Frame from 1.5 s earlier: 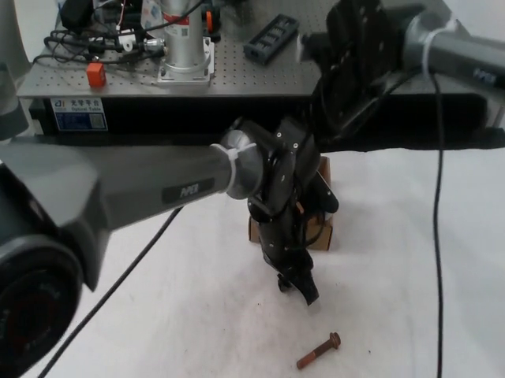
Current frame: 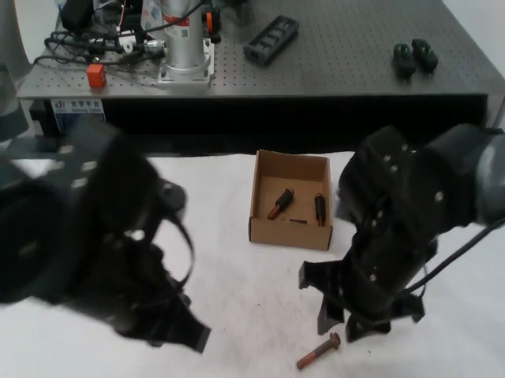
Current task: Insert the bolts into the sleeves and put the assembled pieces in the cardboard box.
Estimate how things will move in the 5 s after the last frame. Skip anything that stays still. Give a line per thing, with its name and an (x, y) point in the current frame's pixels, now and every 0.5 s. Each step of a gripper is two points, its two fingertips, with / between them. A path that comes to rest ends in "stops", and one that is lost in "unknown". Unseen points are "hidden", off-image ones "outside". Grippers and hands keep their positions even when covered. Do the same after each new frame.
rusty flanged bolt: (319, 351) (319, 349) (319, 347) (322, 228) (325, 109) (319, 90) (311, 96) (308, 102) (275, 165) (275, 101) (275, 150)
black cylindrical sleeve: hidden hidden (143, 335) (207, 289) (272, 243) (287, 216) (290, 193) (293, 178) (278, 142) (276, 88) hidden
left gripper: (182, 311)/(177, 298) (166, 328)/(157, 315) (150, 344)/(138, 331) (214, 302)/(203, 287) (279, 259)/(269, 243) (295, 233)/(286, 217) (299, 211)/(291, 195) (302, 197)/(295, 181) (288, 158)/(279, 145) (283, 93)/(271, 85) (283, 148)/(271, 141)
right gripper: (350, 339)/(322, 331) (339, 340)/(319, 334) (327, 342)/(316, 338) (327, 216)/(322, 221) (326, 91)/(329, 104) (320, 72)/(324, 87) (313, 79)/(316, 94) (309, 87)/(312, 102) (335, 79)/(333, 98) (453, 219)/(456, 234) outside

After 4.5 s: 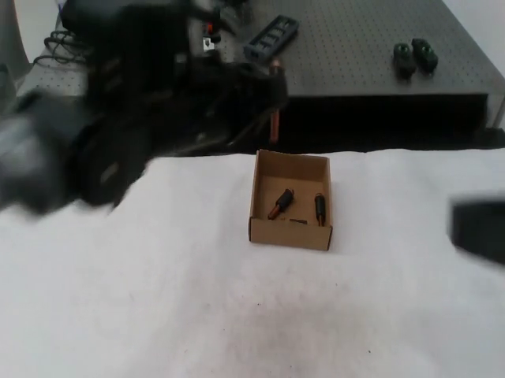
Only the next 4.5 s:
rusty flanged bolt: (275, 101) (275, 150) (275, 198) stops
black cylindrical sleeve: (276, 88) hidden hidden (276, 193) stops
left gripper: (283, 93)/(271, 85) (283, 148)/(271, 141) (283, 202)/(271, 197) (234, 253)/(212, 216) (139, 326)/(130, 248) (83, 370)/(81, 268) outside outside outside outside
right gripper: (453, 219)/(456, 234) outside outside outside outside (406, 332)/(414, 318) (389, 352)/(395, 340) (375, 368)/(379, 358) (372, 376)/(378, 372) (390, 371)/(395, 363)

